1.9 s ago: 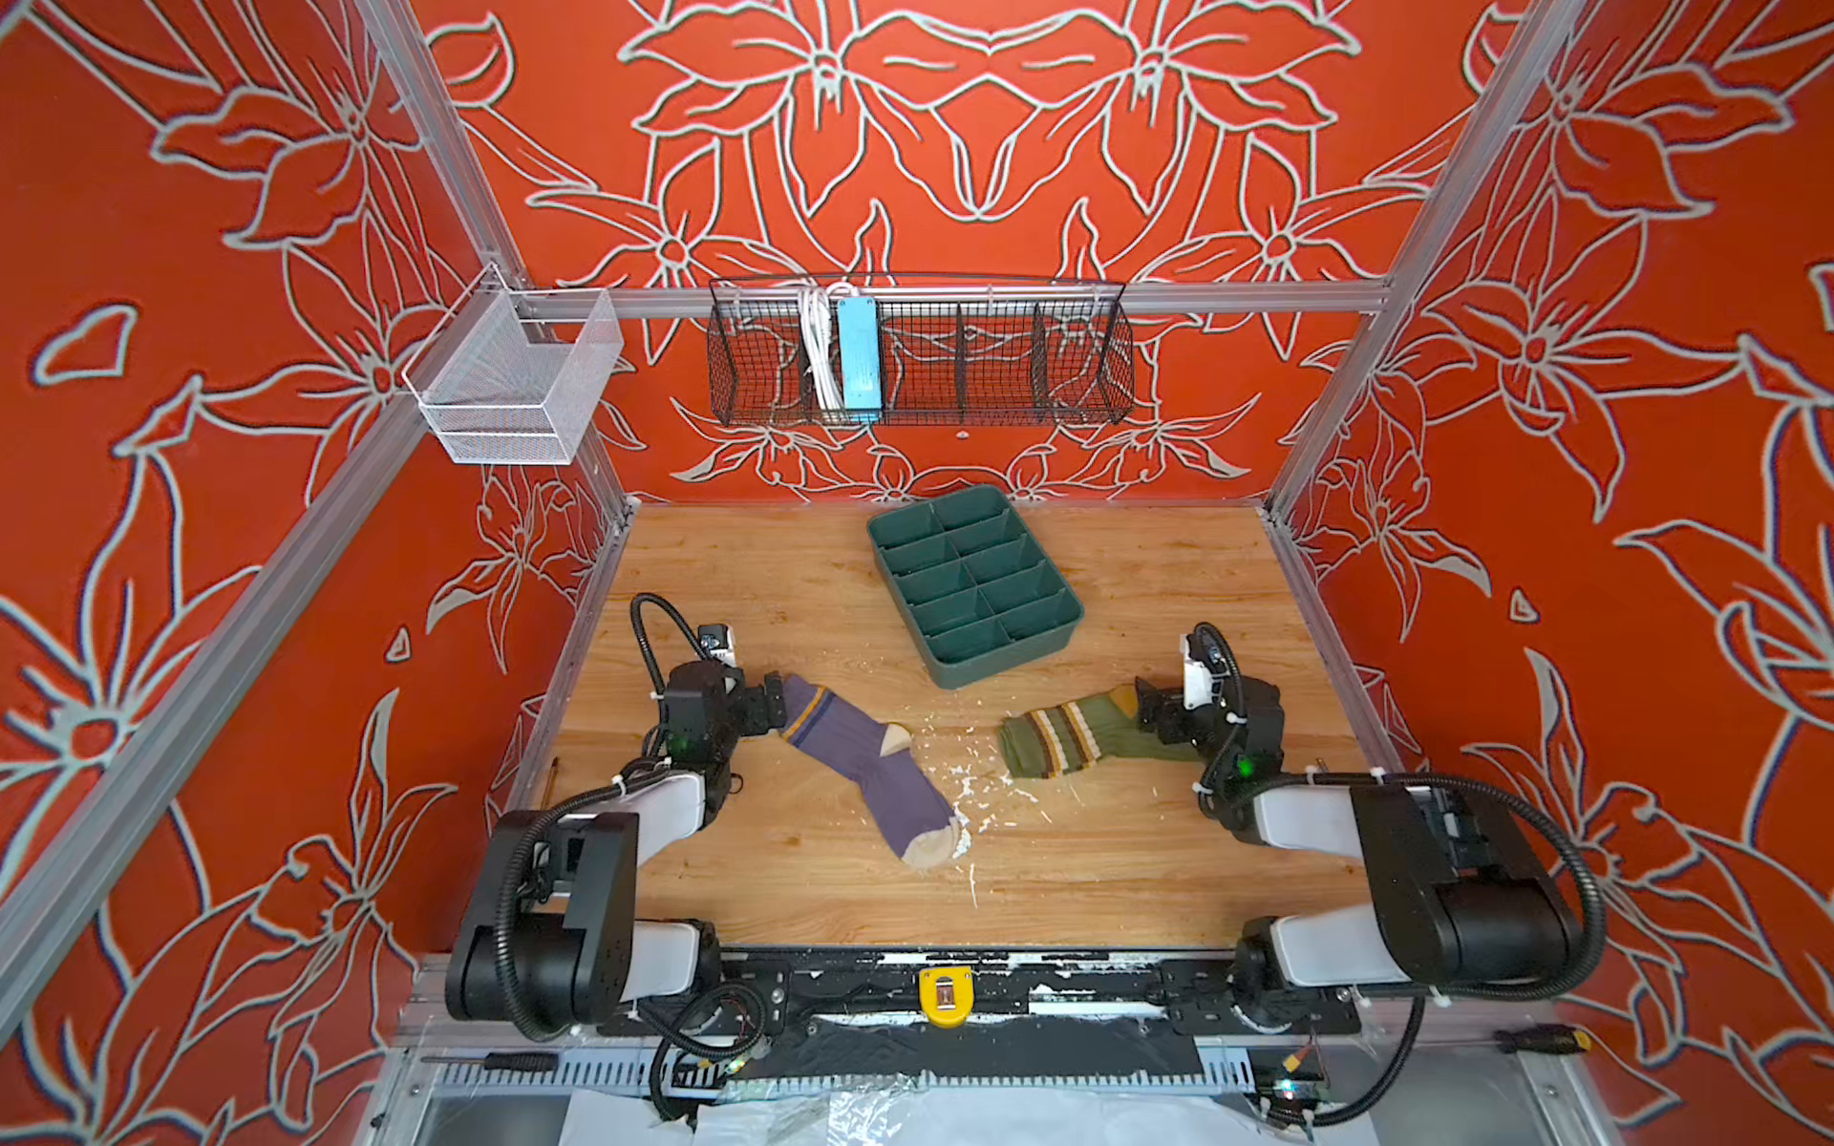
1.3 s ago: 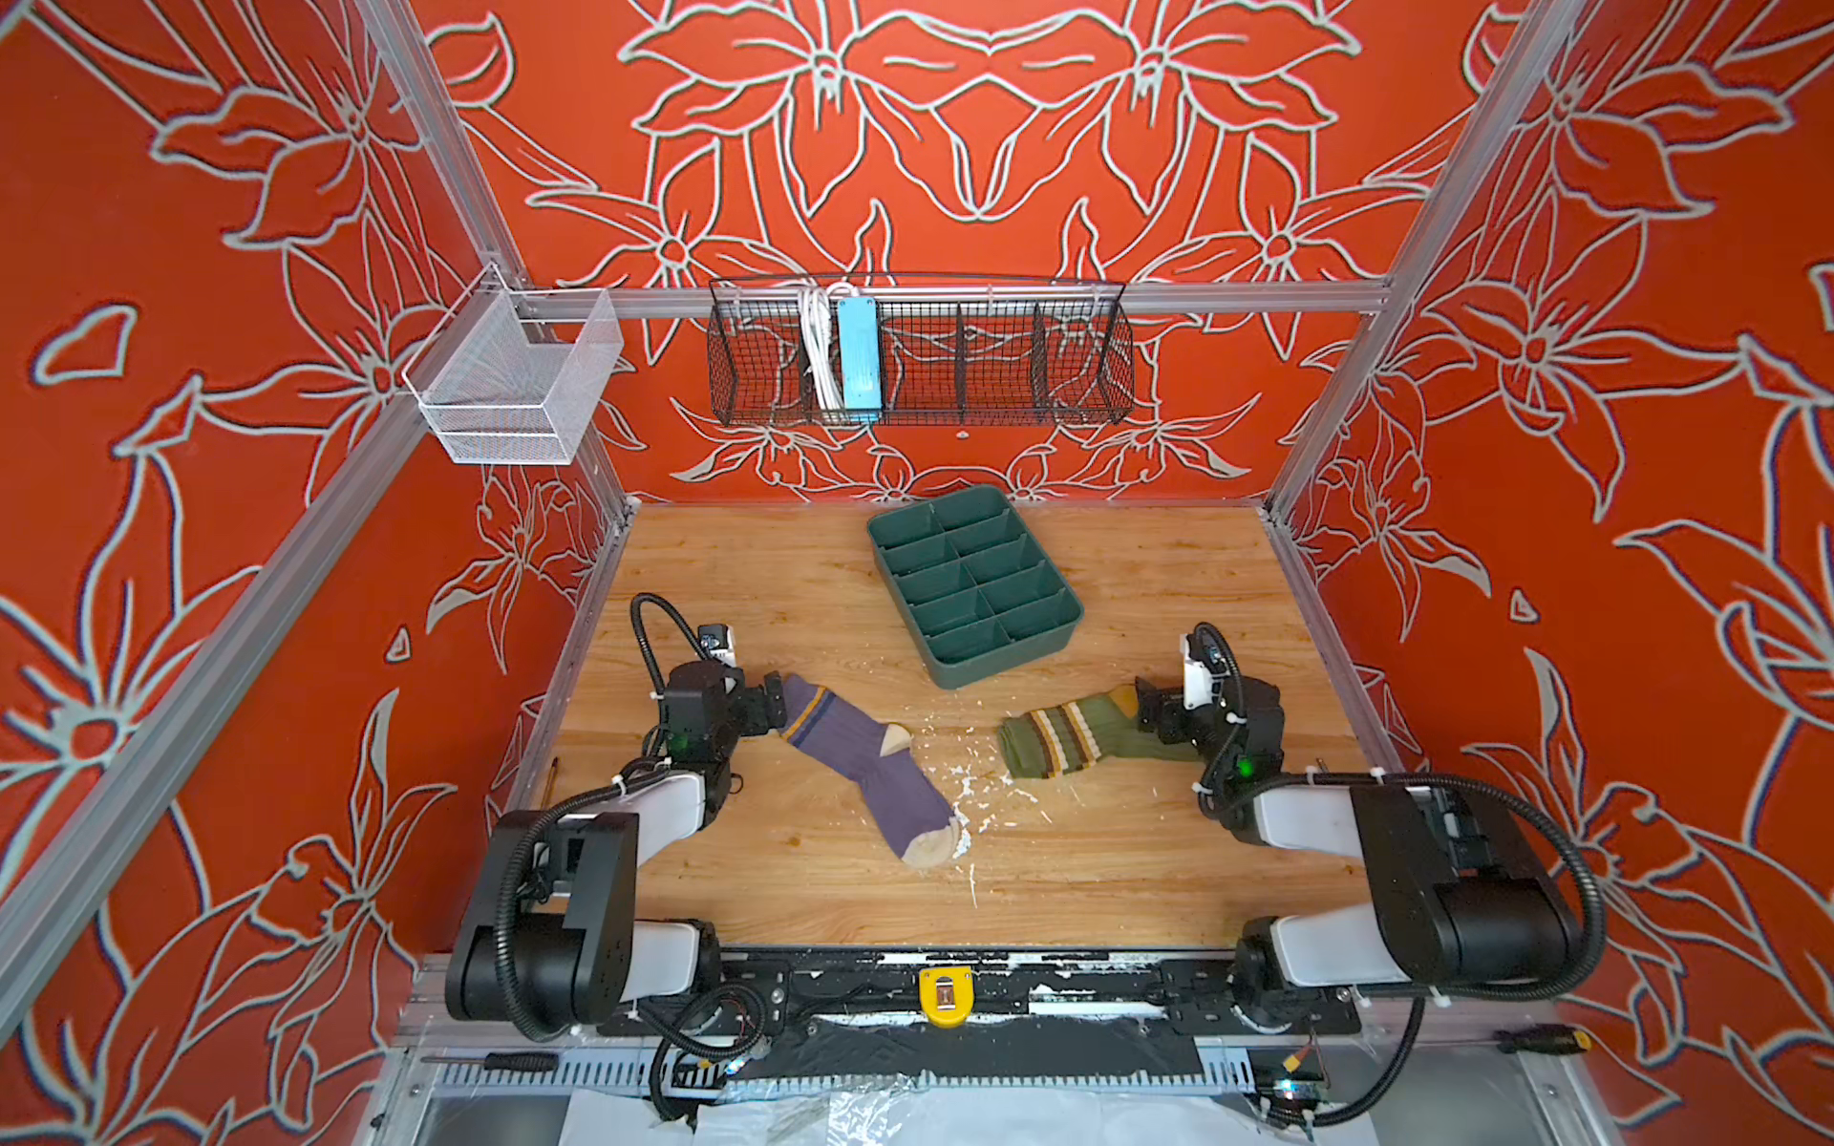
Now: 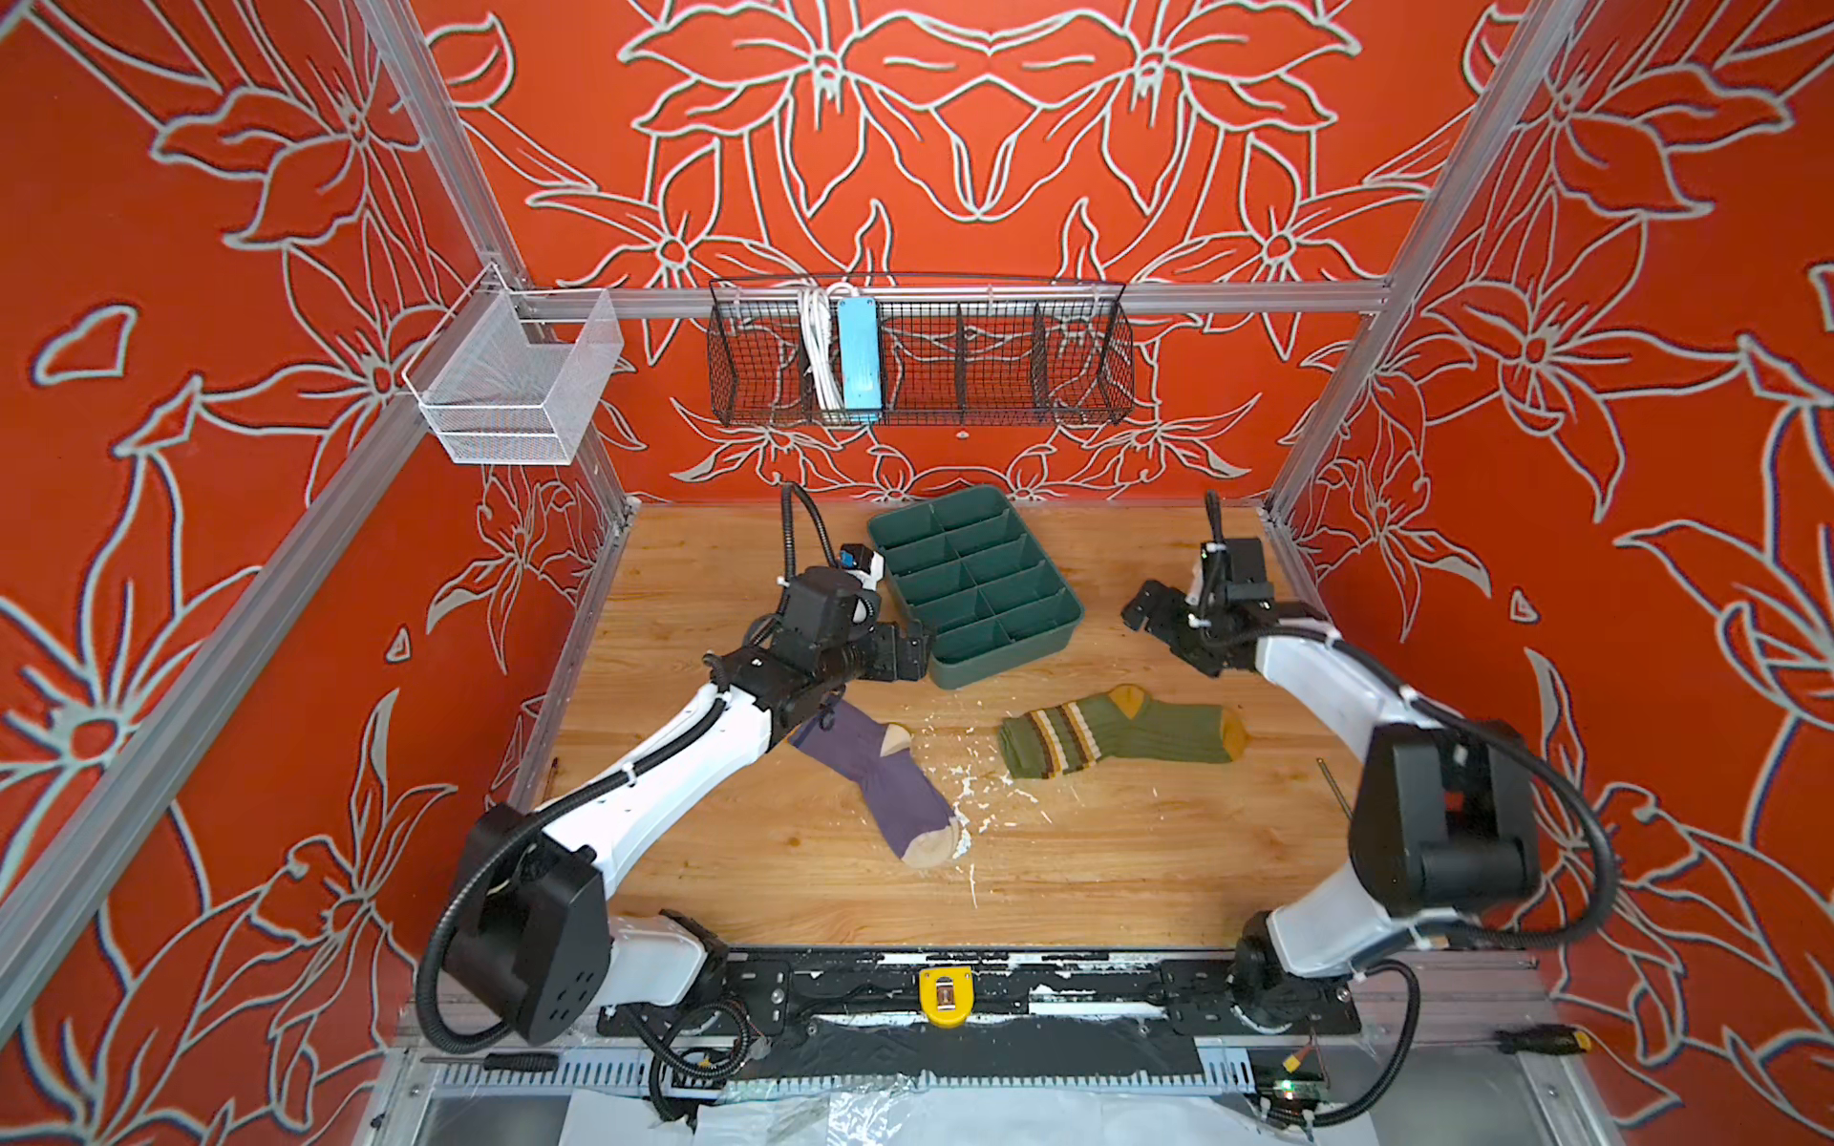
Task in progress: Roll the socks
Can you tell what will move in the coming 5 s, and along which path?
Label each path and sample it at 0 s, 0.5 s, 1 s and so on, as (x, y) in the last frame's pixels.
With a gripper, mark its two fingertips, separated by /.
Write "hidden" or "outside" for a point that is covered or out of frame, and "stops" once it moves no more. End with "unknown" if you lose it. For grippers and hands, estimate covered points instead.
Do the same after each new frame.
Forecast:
green divided tray: (974, 584) (974, 584) (971, 584) (926, 576) (851, 582) stops
olive green striped sock: (1115, 731) (1115, 731) (1115, 731) (1115, 731) (1115, 731) (1115, 731) (1108, 725) (1078, 702) (1063, 688) stops
robot's left gripper: (866, 628)/(931, 632) (854, 627)/(919, 622) (847, 625)/(912, 620) (836, 621)/(903, 617) (837, 619)/(904, 628) (973, 649)/(1027, 700) (1020, 689)/(1068, 741) (977, 638)/(1030, 685) (968, 690)/(988, 767) (1006, 738)/(997, 786) (1012, 738)/(1007, 764)
robot's right gripper: (1121, 607)/(1172, 640) (1042, 562)/(1079, 572) (1041, 576)/(1050, 576) (992, 589)/(995, 589) (915, 585)/(953, 588) (1072, 595)/(1135, 619) (1143, 691)/(1201, 730) (1070, 622)/(1119, 652) (1055, 598)/(1100, 615) (1122, 618)/(1155, 655) (1139, 620)/(1169, 661)

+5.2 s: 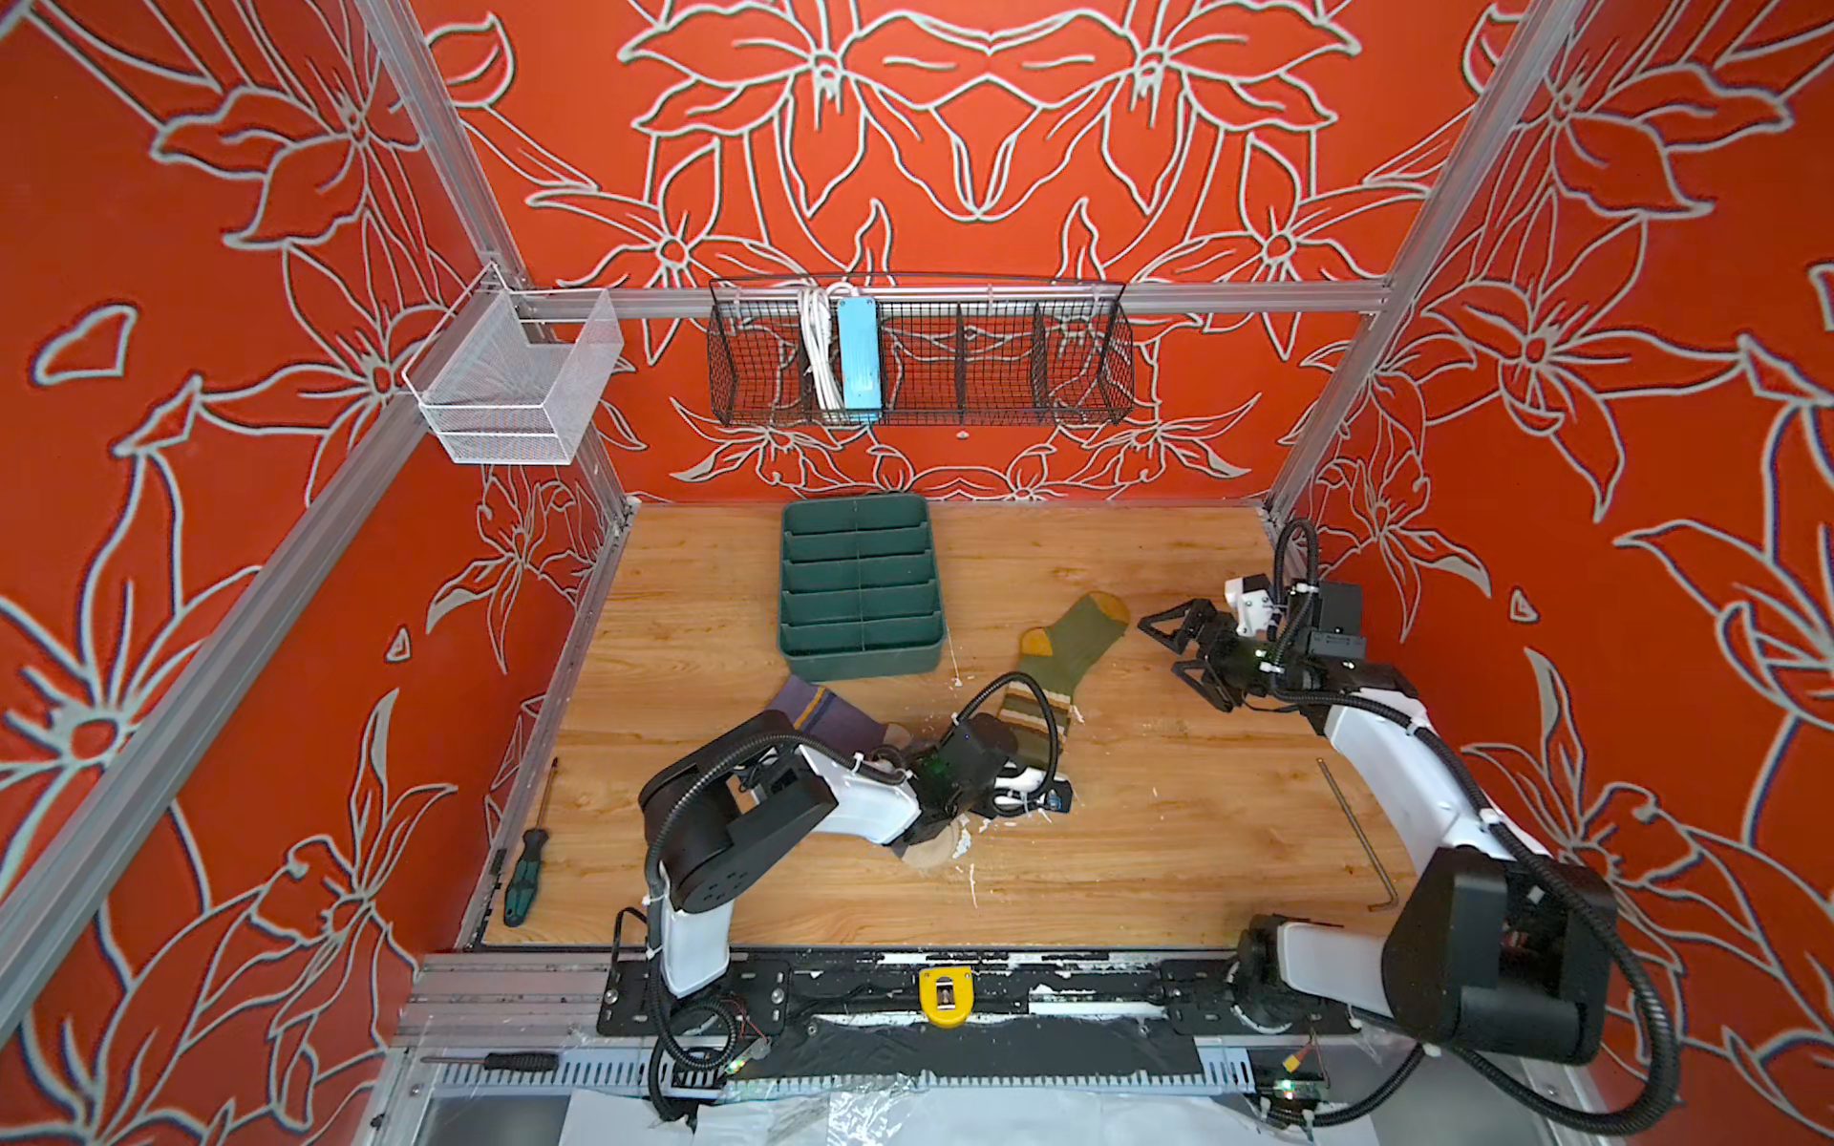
olive green striped sock: (1055, 679) (1055, 679) (1058, 687) (1060, 692) (1060, 695) (1060, 696) (1060, 696) (1060, 696) (1060, 705) (1060, 718) (1062, 725)
robot's left gripper: (1010, 742)/(1008, 760) (1017, 751)/(1017, 753) (1023, 763)/(1023, 766) (1020, 780)/(1020, 782) (1025, 780)/(1026, 781) (1027, 782)/(1027, 783) (1029, 786)/(1030, 788) (1030, 787)/(1031, 789) (1005, 750)/(1026, 784) (916, 626)/(961, 676) (974, 706)/(980, 771)
robot's right gripper: (1139, 622)/(1167, 663) (1139, 637)/(1173, 675) (1161, 643)/(1198, 651) (1099, 722)/(1121, 684) (1115, 823)/(1118, 774) (1074, 817)/(1073, 770) (1055, 802)/(1055, 759) (1051, 795)/(1050, 786) (1052, 809)/(1052, 808) (1044, 826)/(1044, 825) (1041, 829)/(1041, 828)

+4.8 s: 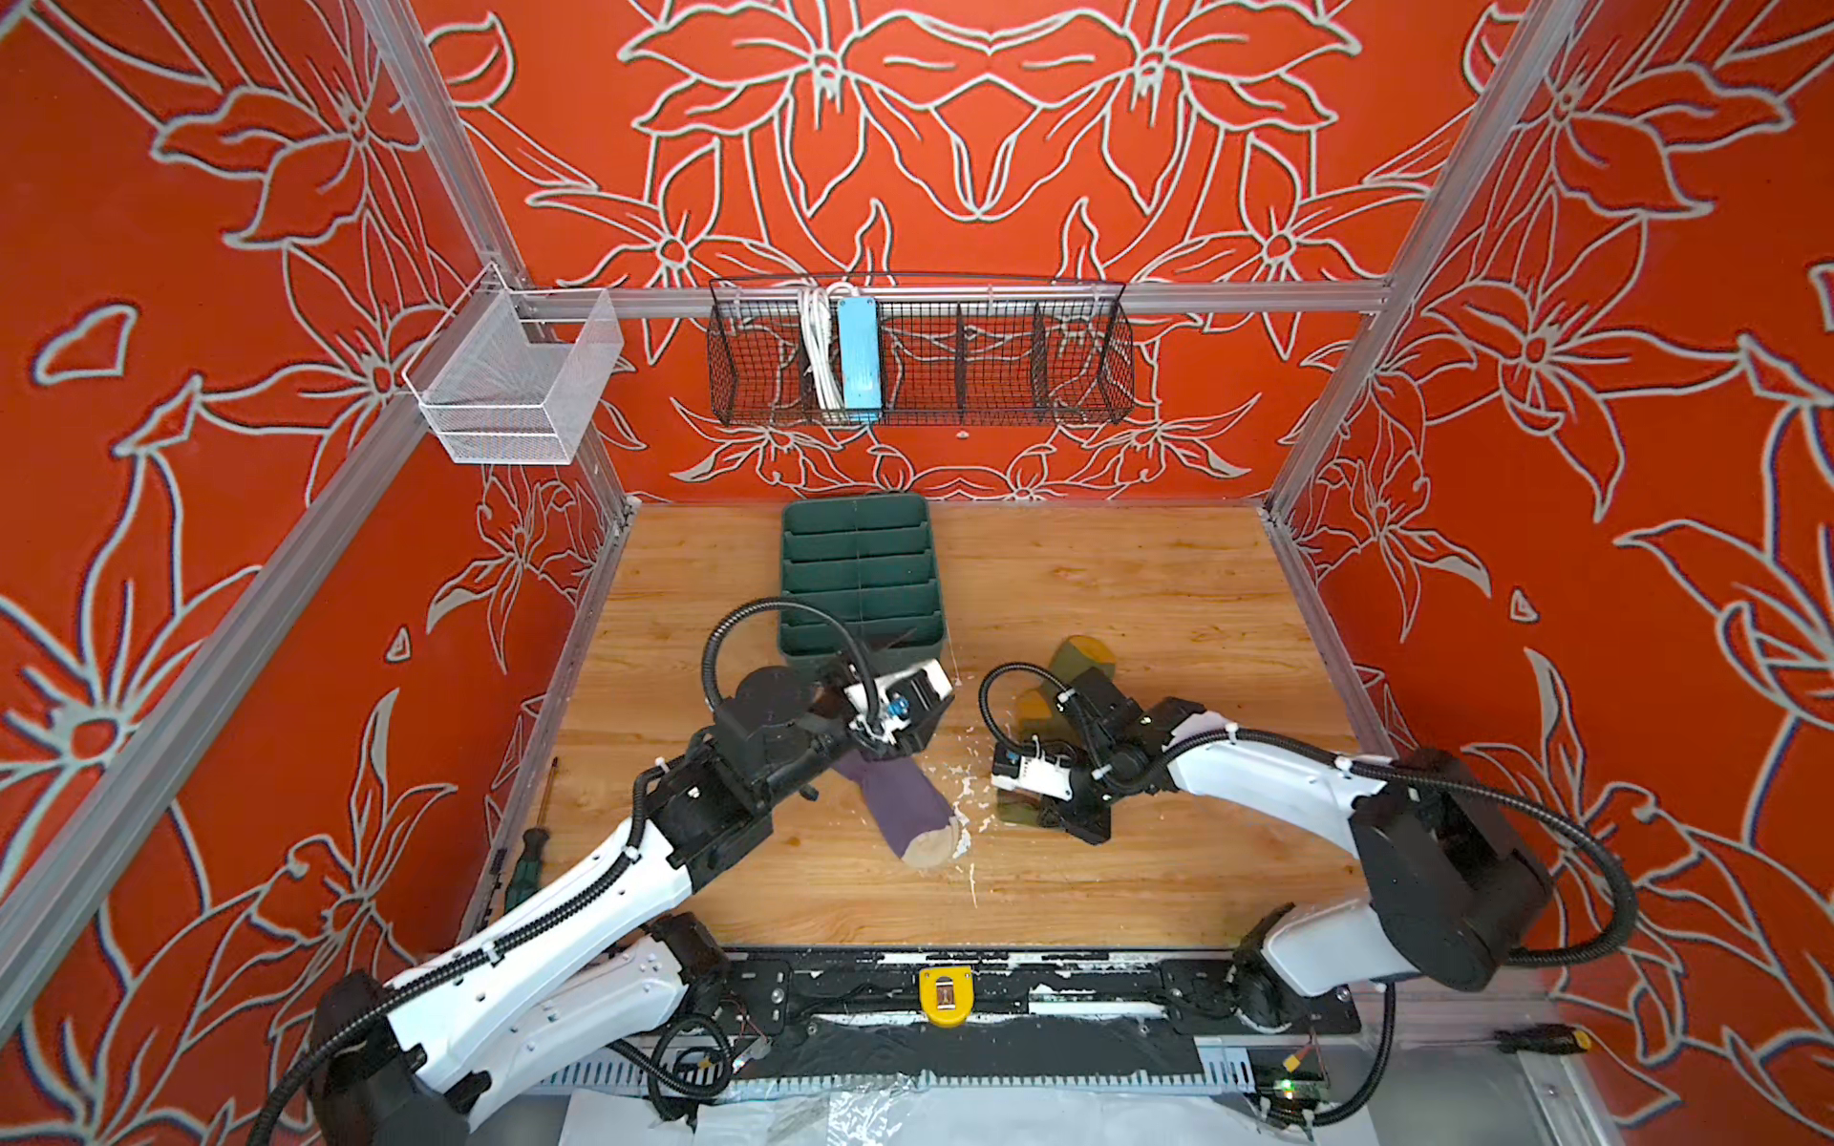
robot's left gripper: (916, 630)/(951, 694) (1009, 795)/(992, 847) (1045, 795)/(1039, 818) (1041, 798)/(1028, 849) (1039, 795)/(1029, 838) (1038, 785)/(1034, 816) (1041, 813)/(1040, 817) (1052, 822)/(1052, 827) (1074, 823)/(1075, 827) stops
robot's right gripper: (1038, 822)/(1038, 821) (1050, 827)/(1050, 826) (1056, 824)/(1056, 824) (1057, 823)/(1057, 822) (1055, 822)/(1055, 821) (1054, 822)/(1054, 821) (1056, 810)/(1056, 809) (1084, 774)/(1112, 721) (1225, 602)/(1312, 593) (1152, 732)/(1200, 675) (1119, 840)/(1111, 777)

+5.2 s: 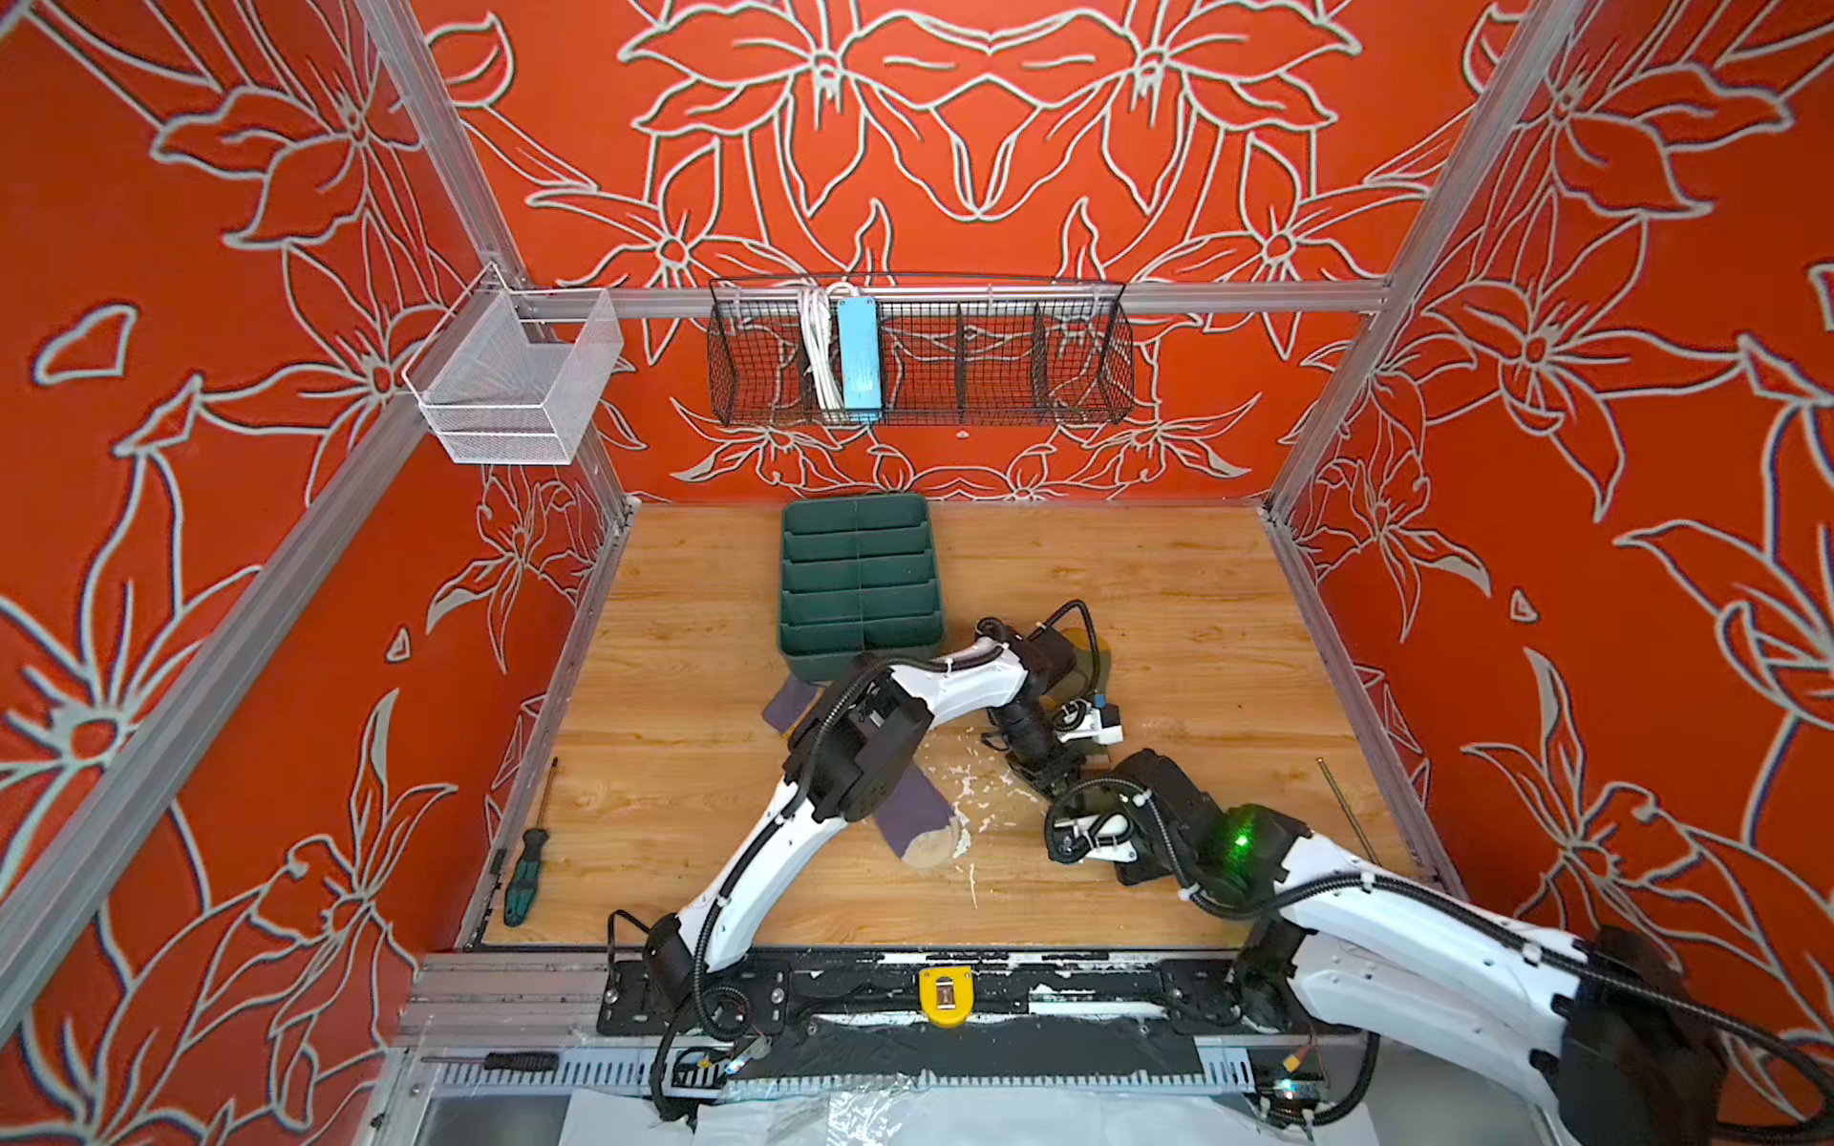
robot's left gripper: (1077, 815)/(1079, 817) (1077, 816)/(1079, 817) (1042, 761)/(1065, 789) (928, 607)/(966, 666) (1024, 798)/(1002, 856) (1040, 783)/(1025, 824) (1026, 786)/(1022, 802) (1025, 808)/(1024, 812) (1020, 819)/(1020, 823) (1046, 814)/(1047, 817) (1044, 814)/(1046, 815)
robot's right gripper: (1110, 839)/(1101, 781) (1092, 810)/(1089, 792) (1087, 819)/(1087, 816) (1057, 830)/(1057, 827) (1044, 824)/(1044, 821) (1047, 819)/(1048, 816) (1049, 817)/(1049, 814) (1060, 827)/(1064, 781) (1123, 717)/(1164, 660) (1175, 600)/(1258, 565) (1126, 807)/(1132, 737)

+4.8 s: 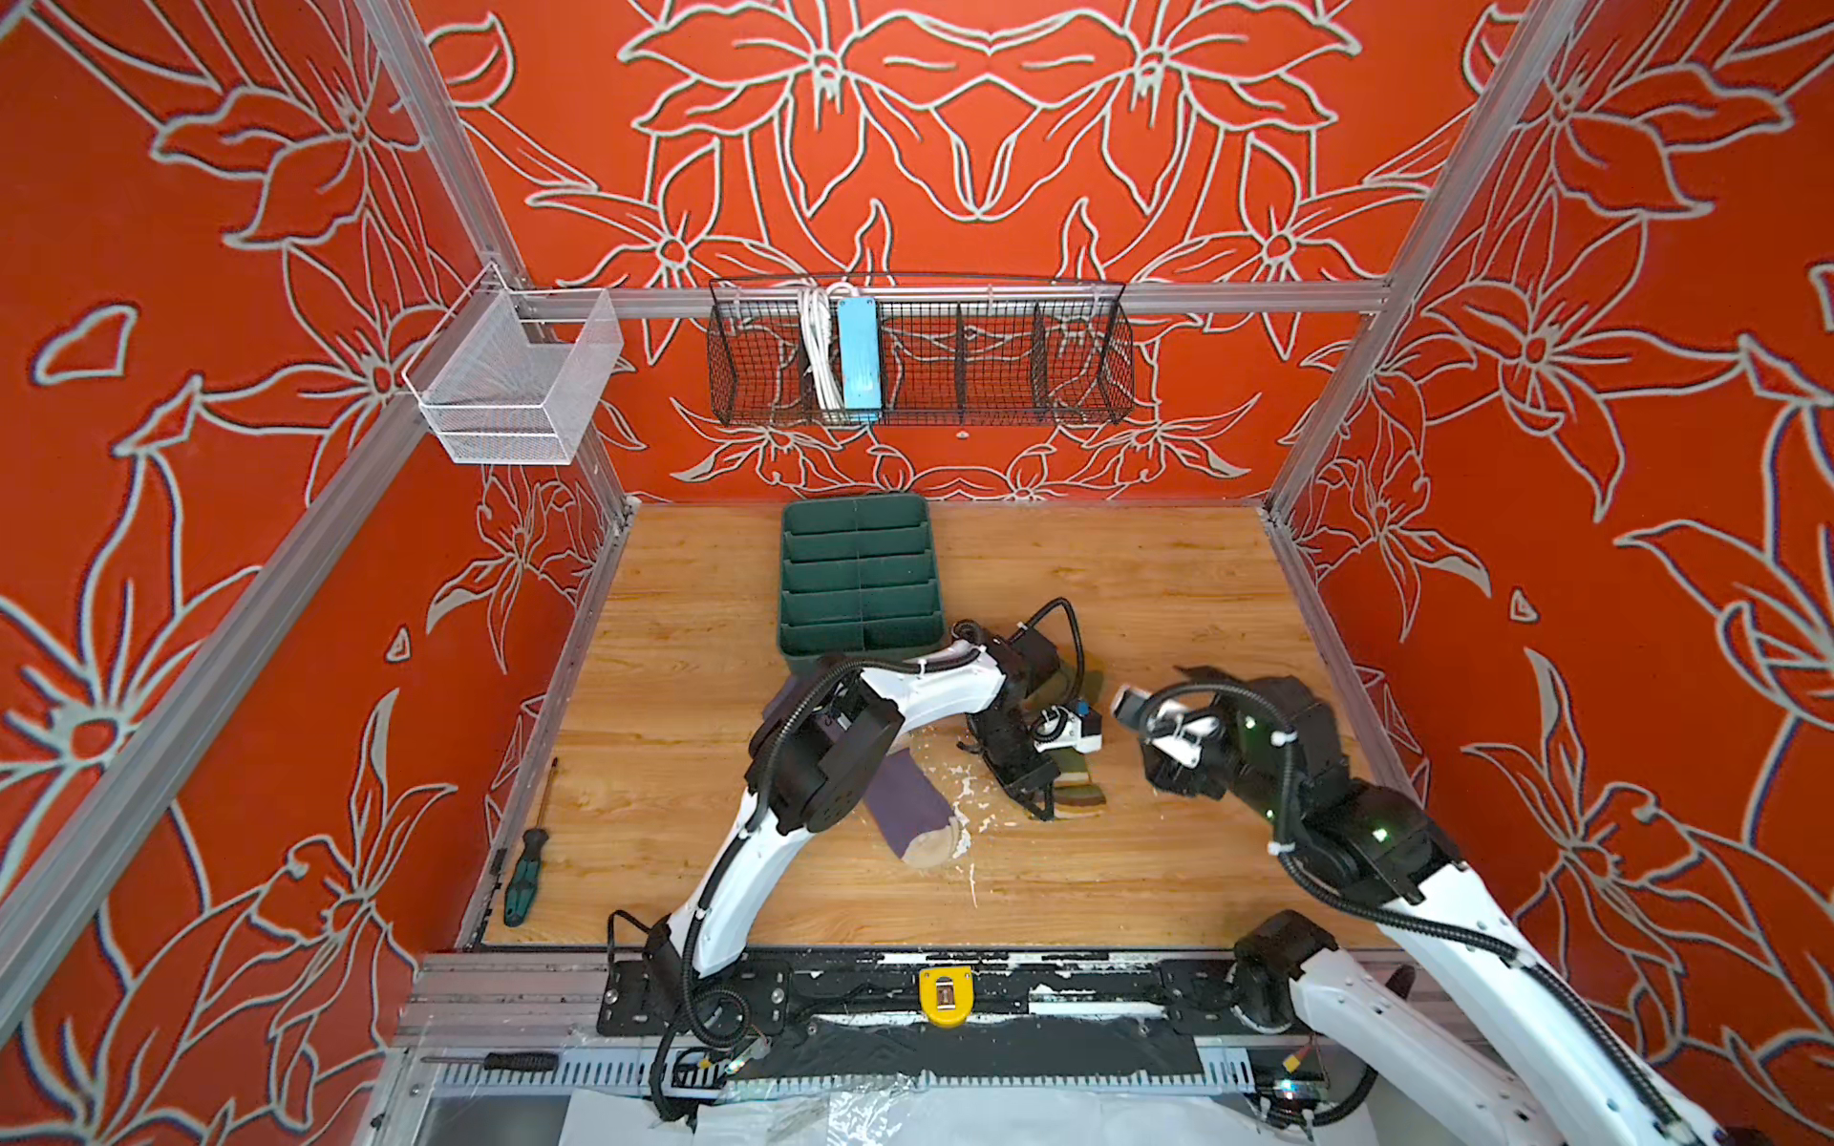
robot's left gripper: (1045, 814)/(1046, 816) (1045, 814)/(1047, 816) (1044, 820)/(1046, 822) (1035, 804)/(1052, 828) (959, 627)/(992, 678) (984, 680)/(997, 741) (1025, 780)/(1019, 829) (1013, 787)/(1007, 840) (1010, 771)/(1004, 817) (1025, 769)/(1019, 809) (1020, 798)/(1020, 799)
robot's right gripper: (1137, 735)/(1172, 669) (1092, 846)/(1079, 783) (1066, 822)/(1062, 799) (1060, 817)/(1059, 810) (1046, 833)/(1046, 826) (1033, 828)/(1034, 822) (1037, 818)/(1038, 812) stops

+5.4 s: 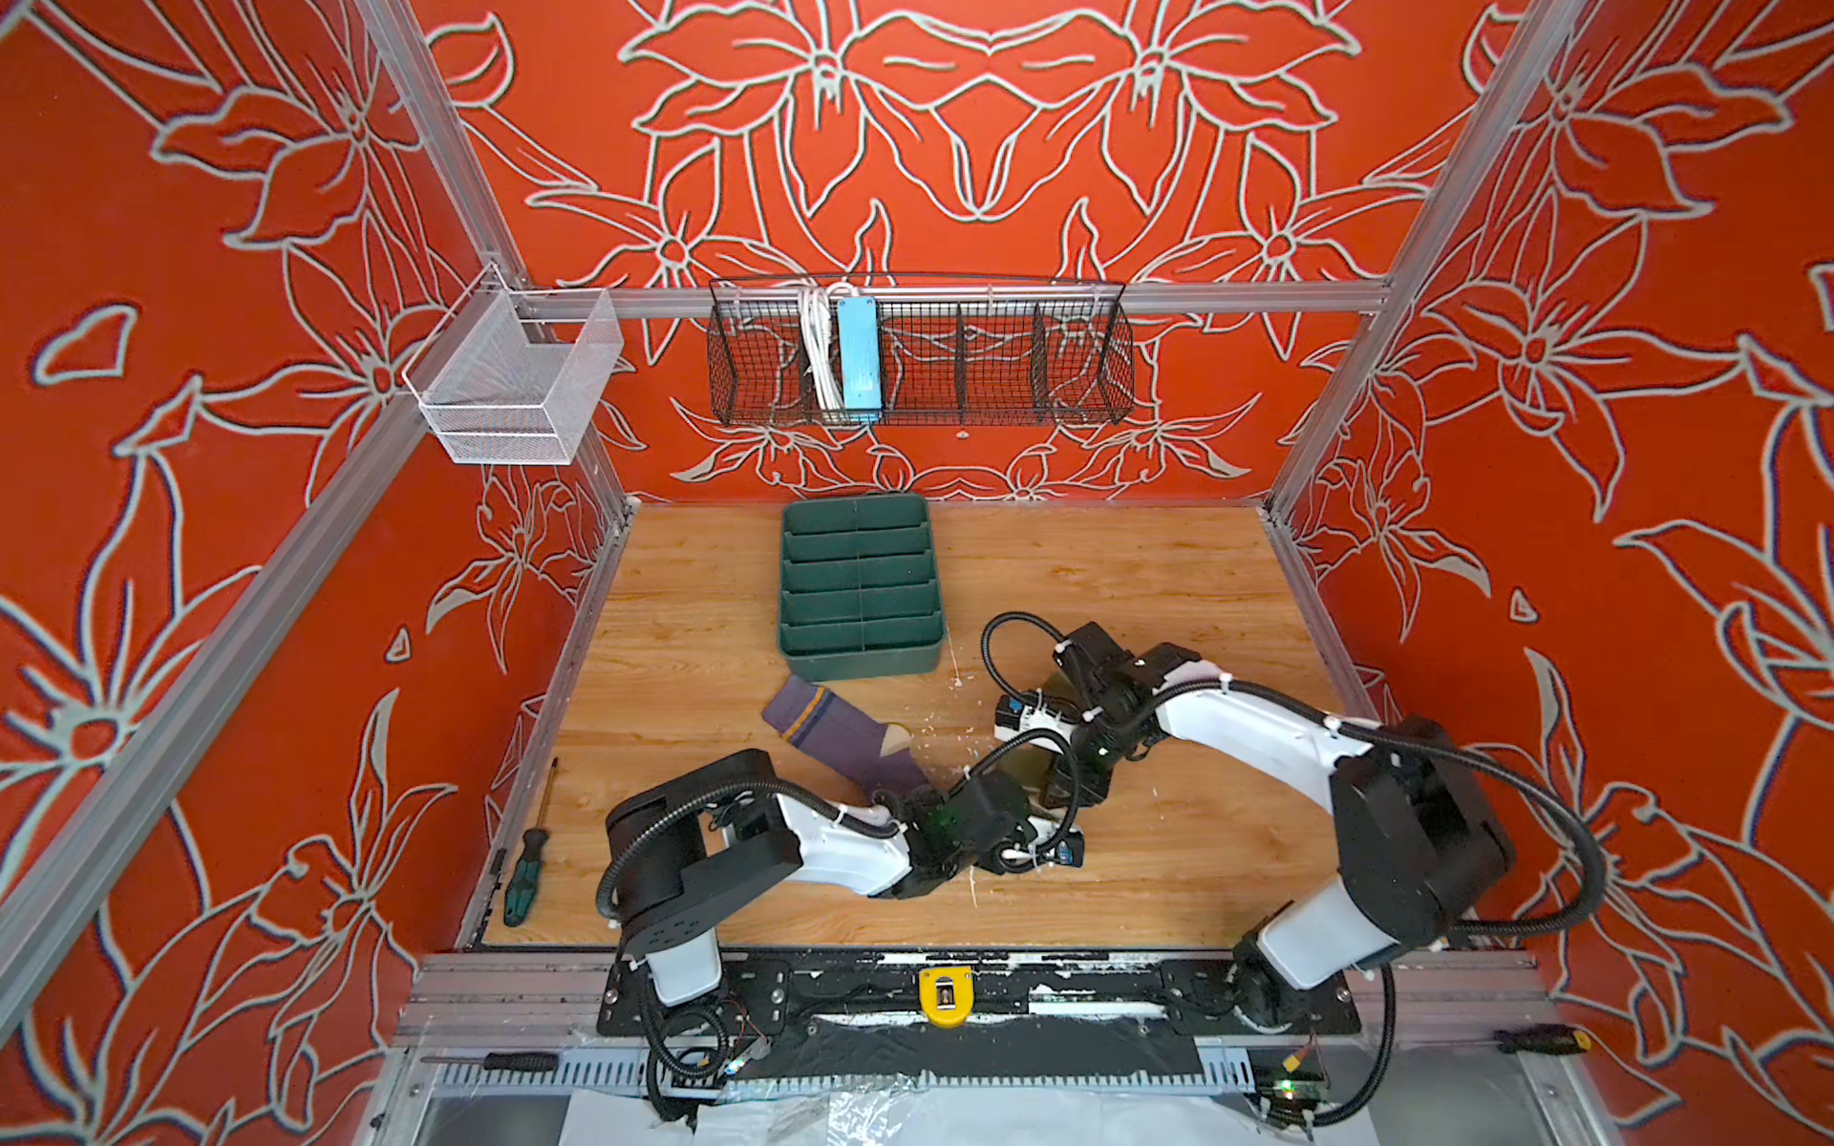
robot's left gripper: (1019, 798)/(1019, 801) (1026, 808)/(1025, 811) (1056, 812)/(1056, 815) (1056, 810)/(1057, 812) (1058, 817)/(1060, 819) (1058, 818)/(1059, 819) (1054, 814)/(1061, 826) (1008, 729)/(1037, 788) (907, 604)/(960, 680) (993, 735)/(989, 822) (1021, 823)/(1003, 873)
robot's right gripper: (1041, 802)/(1047, 781) (1109, 691)/(1154, 653) (1195, 608)/(1275, 589) (1162, 772)/(1194, 714) (1105, 859)/(1103, 801) (1071, 826)/(1070, 785) (1074, 822)/(1073, 812) (1057, 840)/(1056, 831) (1044, 847)/(1044, 838) stops

